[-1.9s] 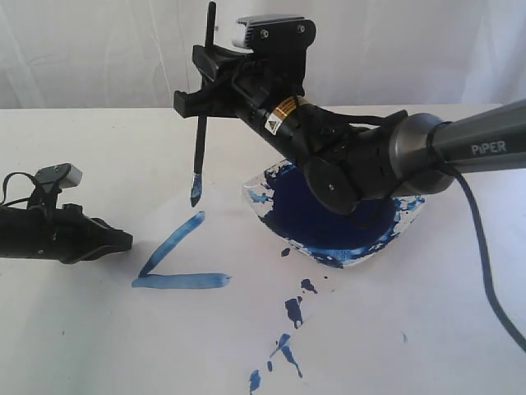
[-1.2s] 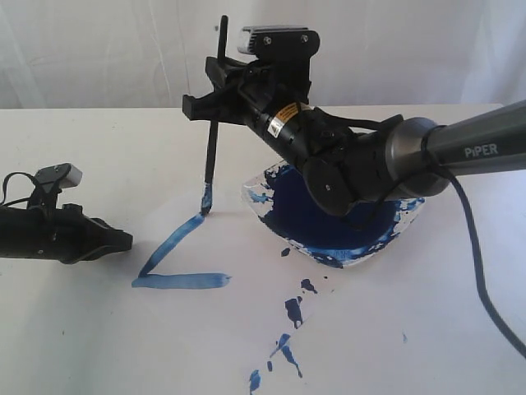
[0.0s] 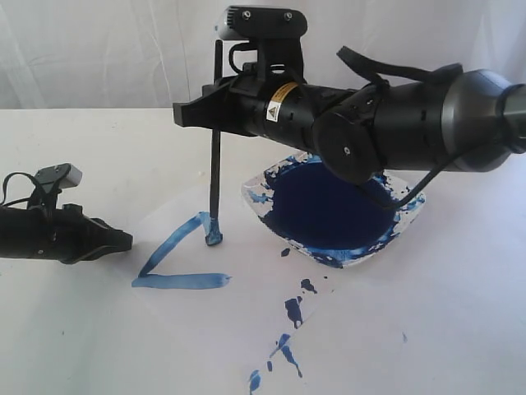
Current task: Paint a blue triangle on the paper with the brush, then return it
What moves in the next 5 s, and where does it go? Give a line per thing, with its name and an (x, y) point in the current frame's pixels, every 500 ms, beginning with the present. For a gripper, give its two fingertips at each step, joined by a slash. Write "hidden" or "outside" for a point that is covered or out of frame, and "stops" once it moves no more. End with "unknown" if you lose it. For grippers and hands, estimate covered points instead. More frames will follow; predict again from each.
black paintbrush: (216, 142) (222, 145) (224, 143) (226, 142) (231, 146) (235, 141) (235, 138) (230, 137) (225, 137) (230, 145) (236, 151)
robot's right gripper: (201, 94)/(209, 93) (209, 100)/(218, 99) (209, 99)/(218, 97) (211, 95)/(220, 93) (221, 97)/(229, 95) (227, 94)/(236, 93) (221, 69)/(230, 68) (213, 87)/(222, 86) (212, 87)/(221, 85) (218, 101)/(227, 100) (227, 110)/(235, 108)

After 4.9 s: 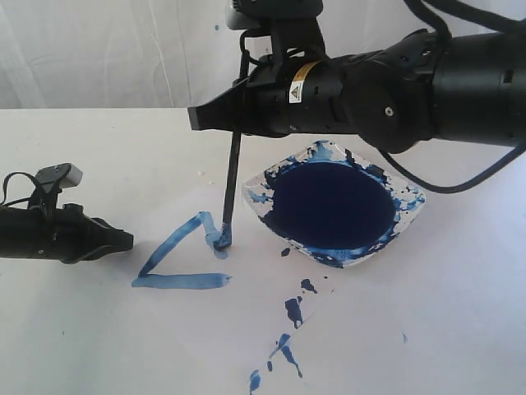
black paintbrush: (235, 150) (240, 156) (238, 162) (236, 168) (242, 176) (249, 185) (256, 195) (247, 173) (272, 110) (387, 62) (420, 79)
robot's right gripper: (225, 106)/(233, 104) (229, 116)/(238, 114) (233, 120)/(242, 119) (221, 135)/(230, 133) (236, 150)/(245, 148) (245, 156)/(254, 153) (247, 163)/(257, 161) (237, 133)/(247, 131) (253, 69)/(263, 66) outside (473, 37)/(482, 42)

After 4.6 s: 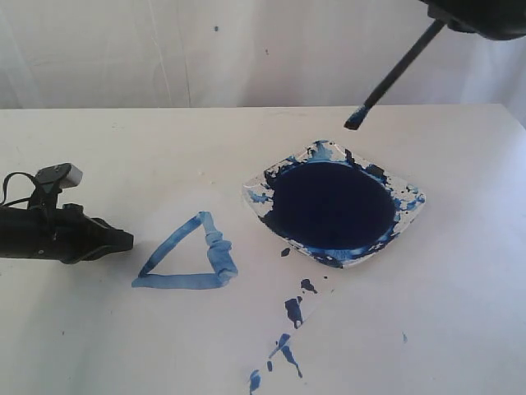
black paintbrush: (413, 53) (422, 86) (431, 118) (440, 151) (458, 171) (455, 186) (444, 191) (435, 199) (441, 195) (442, 196) (437, 205)
robot's right gripper: (438, 6)/(449, 7) (481, 47)/(489, 52) (469, 93)/(475, 100) (472, 132)/(477, 139) (494, 158)/(498, 166) (492, 172)/(495, 181) (484, 180)/(487, 188) (457, 190)/(459, 198) (471, 185)/(473, 193) (474, 193)/(479, 208) (476, 200)/(481, 215)

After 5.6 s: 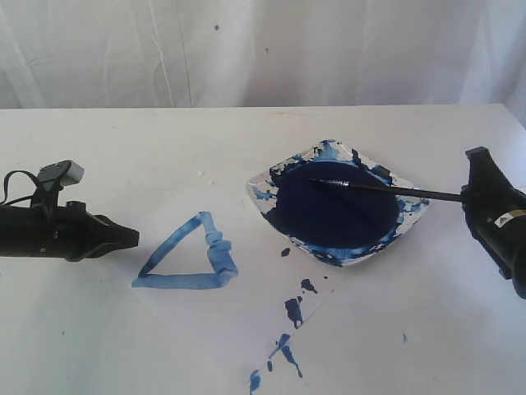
black paintbrush: (427, 194) (425, 199) (424, 204) stops
robot's left gripper: (132, 243)/(134, 242) (132, 243)/(134, 242) (132, 243)/(134, 242) (132, 243)/(134, 242) (135, 248)/(137, 248) (126, 187)/(128, 188) (107, 124)/(109, 125) (96, 86)/(98, 88) (37, 47)/(39, 47) outside outside
robot's right gripper: (467, 187)/(472, 202) (473, 198)/(482, 222) (445, 182)/(464, 218) (439, 202)/(466, 231) outside outside outside stops

